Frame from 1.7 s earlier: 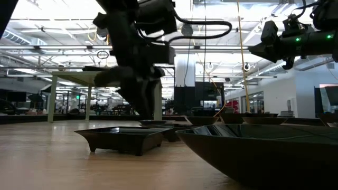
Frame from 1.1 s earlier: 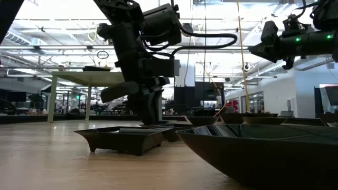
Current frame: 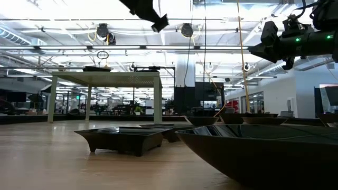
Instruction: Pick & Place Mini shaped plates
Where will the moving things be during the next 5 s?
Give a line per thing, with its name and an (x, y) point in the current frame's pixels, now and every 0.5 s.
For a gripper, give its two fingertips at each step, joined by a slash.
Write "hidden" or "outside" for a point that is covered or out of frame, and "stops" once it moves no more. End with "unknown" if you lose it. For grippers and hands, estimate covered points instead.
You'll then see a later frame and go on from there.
small black square plate: (161, 24) (149, 39) (137, 54) (125, 69) (124, 69) (123, 70) (121, 70) (119, 71) hidden hidden hidden
robot's left gripper: (162, 23)/(163, 24) (137, 49)/(137, 49) (129, 57)/(129, 57) (128, 69)/(129, 69) (125, 74)/(125, 74) (126, 72)/(126, 72) (121, 72)/(121, 72) (121, 72)/(121, 73) (125, 64)/(126, 67) (133, 39)/(135, 41) (154, 25)/(157, 22)

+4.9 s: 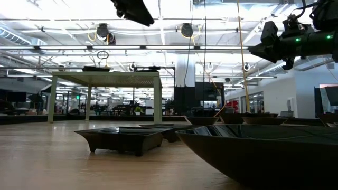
small black square plate: (168, 131) (168, 131) (168, 131) (168, 131) (169, 129) (176, 66) (164, 32) (137, 52) (123, 61) (120, 64) (119, 67)
robot's left gripper: (151, 25)/(154, 22) (168, 42)/(173, 32) (161, 103)/(169, 99) (156, 126)/(164, 126) (159, 126)/(160, 126) (177, 52)/(177, 52) (160, 13)/(160, 13) (135, 48)/(135, 48) (121, 57)/(121, 57) (119, 59)/(119, 59) (119, 64)/(120, 64)

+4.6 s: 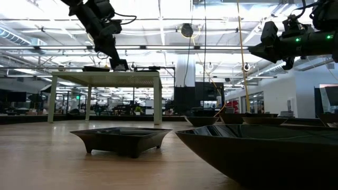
small black square plate: (119, 65) (119, 67) (120, 68) (119, 72) (119, 72) (119, 72) (119, 72) (119, 72) hidden hidden hidden
small black square plate: (122, 141) (122, 141) (122, 141) (122, 141) (122, 141) (122, 141) (122, 141) (122, 141) (122, 141) (122, 139) (128, 133)
robot's left gripper: (119, 60)/(119, 60) (119, 64)/(120, 64) (121, 63)/(122, 63) (119, 64)/(120, 64) (123, 61)/(125, 59) (137, 53)/(138, 50) (148, 38)/(150, 31) (139, 50)/(129, 42) (124, 102)/(96, 103) (111, 136)/(75, 141) (113, 141)/(91, 145)

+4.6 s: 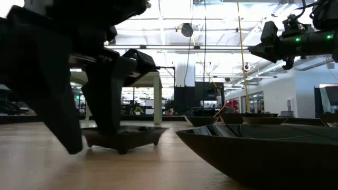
small black square plate: (122, 138) (129, 131) (134, 113) (137, 79) (140, 45) (132, 49) (122, 63) (118, 67) stops
robot's left gripper: (112, 140)/(80, 146) (113, 141)/(100, 144) (146, 69)/(145, 69) (170, 15)/(170, 15) (150, 28)/(151, 28) (127, 52)/(127, 52) (126, 62)/(127, 62) (124, 64)/(125, 64) (122, 66)/(122, 66) (123, 66)/(123, 66) (123, 69)/(123, 69)

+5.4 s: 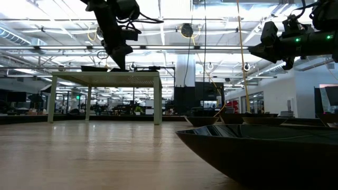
robot's left gripper: (123, 68)/(125, 69) (138, 49)/(141, 51) (163, 47)/(167, 47) (173, 50)/(177, 48) (148, 61)/(151, 54) (68, 40)/(56, 23) outside outside outside (47, 106)/(44, 106) (147, 35)/(147, 35)

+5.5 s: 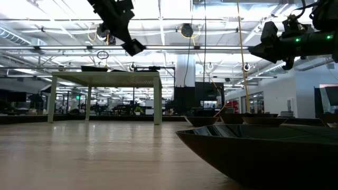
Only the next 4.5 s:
small black square plate: (134, 47) (120, 59) (118, 60) (121, 66) (121, 67) (121, 67) (121, 67) (121, 68) stops
robot's left gripper: (132, 44)/(132, 44) (122, 56)/(122, 56) (117, 58)/(117, 58) (121, 64)/(121, 64) (121, 63)/(121, 63) (119, 64)/(120, 63) (118, 65)/(118, 64) (116, 68)/(117, 67) (117, 71)/(118, 71) (124, 52)/(125, 51)

